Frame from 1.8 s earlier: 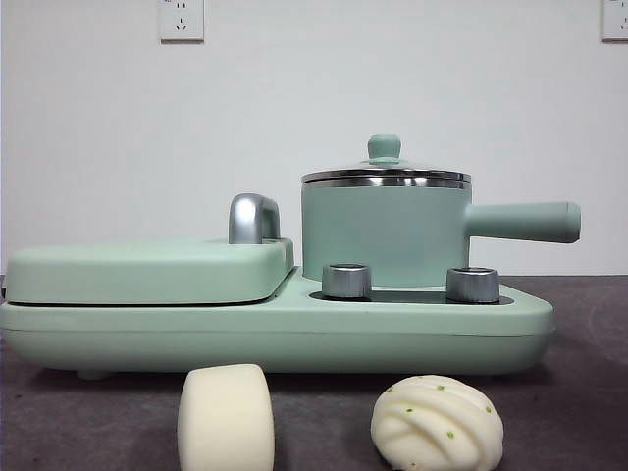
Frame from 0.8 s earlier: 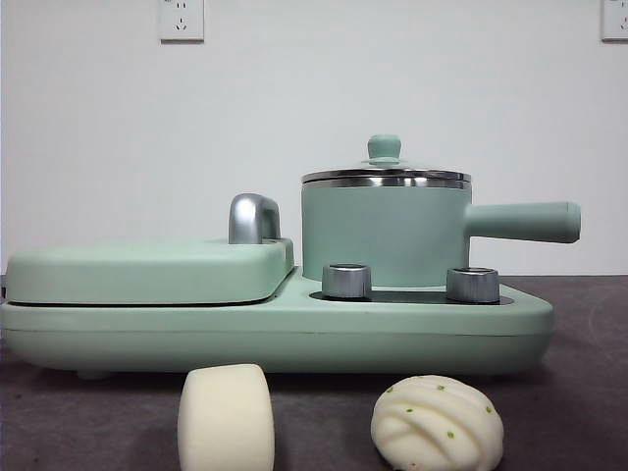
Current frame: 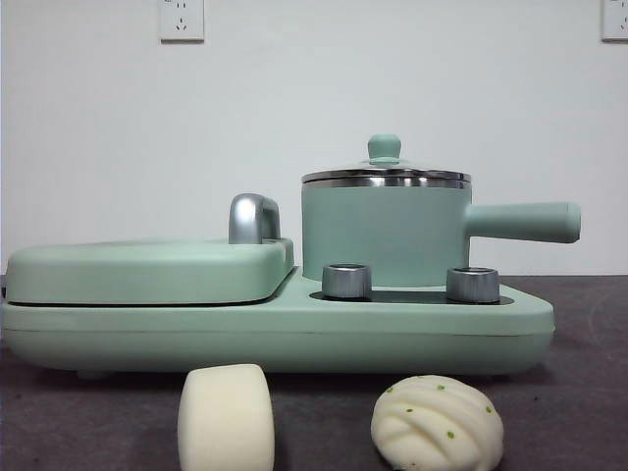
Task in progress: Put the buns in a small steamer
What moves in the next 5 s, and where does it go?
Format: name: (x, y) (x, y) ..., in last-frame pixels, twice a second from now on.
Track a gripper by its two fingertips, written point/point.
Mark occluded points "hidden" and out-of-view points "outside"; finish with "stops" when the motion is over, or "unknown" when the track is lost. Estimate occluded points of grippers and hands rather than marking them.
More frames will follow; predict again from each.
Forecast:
glass lid with green knob: (386, 163) (386, 163) (386, 163) (386, 163) (386, 163) (386, 163) (386, 163) (386, 163) (388, 163) (387, 155) (305, 119)
left gripper: outside outside outside (136, 29)/(172, 0) (214, 58)/(260, 7) (292, 97)/(350, 40) (342, 135)/(410, 99) (367, 154)/(430, 134) (373, 157)/(407, 152) (373, 146)/(406, 141) (294, 102)/(322, 100)

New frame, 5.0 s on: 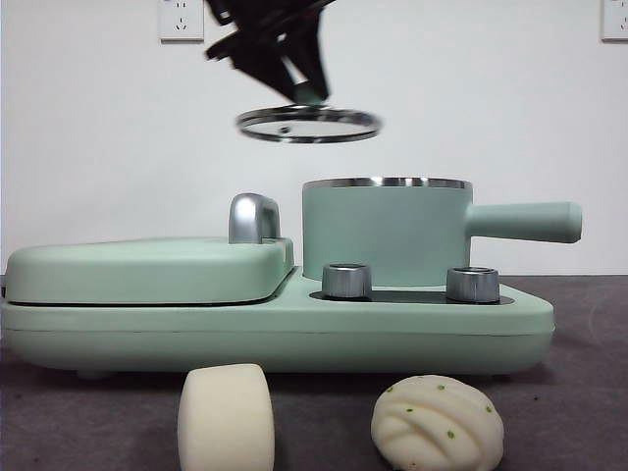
glass lid with green knob: (309, 119) (216, 131) (178, 135) (177, 135) stops
plain white bun: (226, 422) (226, 422) (226, 422) (232, 421) (230, 373) (307, 132) (361, 152) hidden hidden hidden hidden
left gripper: (297, 101)/(326, 99) (207, 116)/(234, 115) (169, 122)/(196, 121) (168, 122)/(195, 121) stops
right gripper: outside (240, 169)/(386, 236) (174, 318)/(334, 336) (174, 427)/(284, 409) (196, 370)/(265, 353) (287, 134)/(330, 126) (345, 155)/(380, 149) (355, 206)/(388, 200) (351, 214)/(389, 210) (336, 201)/(388, 208) (322, 172)/(385, 190)

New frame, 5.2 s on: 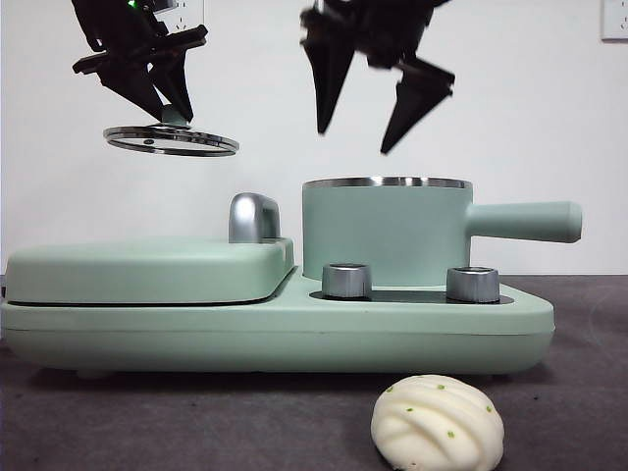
twisted bun with green flecks: (438, 425) (438, 425) (438, 425) (438, 425) (438, 425) (436, 425) (425, 393) (410, 245) (411, 167) hidden hidden
right gripper: (321, 134)/(384, 153) (307, 16)/(376, 54) (368, 6)/(445, 48) (431, 187)/(527, 213) (426, 405)/(525, 383) (387, 448)/(490, 417) (396, 425)/(474, 394) (380, 259)/(453, 247) (388, 177)/(443, 173) (394, 186)/(440, 186) (392, 219)/(441, 219)

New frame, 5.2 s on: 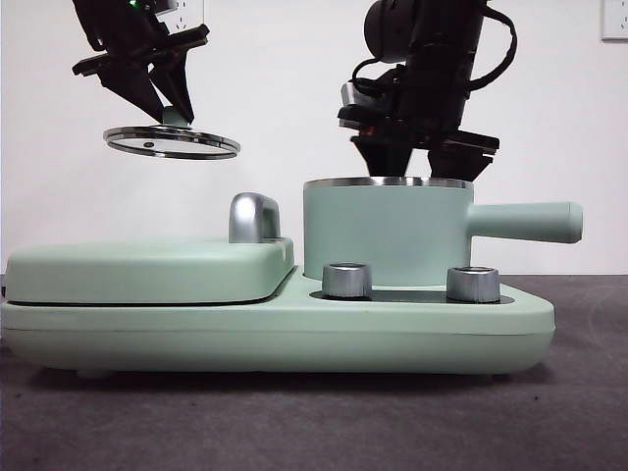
glass lid with green knob: (173, 138) (173, 138) (180, 138) (214, 137) (299, 129) (356, 121) (385, 144) (388, 161) stops
left gripper: (164, 123)/(191, 123) (164, 123)/(191, 123) (171, 122)/(198, 122) (204, 121)/(232, 120) (285, 109)/(317, 109) (339, 98)/(375, 98) (368, 125)/(404, 123) (372, 153)/(406, 149) (336, 97)/(393, 65) outside outside
right gripper: (390, 222)/(441, 222) (379, 203)/(442, 206) (389, 128)/(448, 136) outside outside outside outside outside outside outside outside

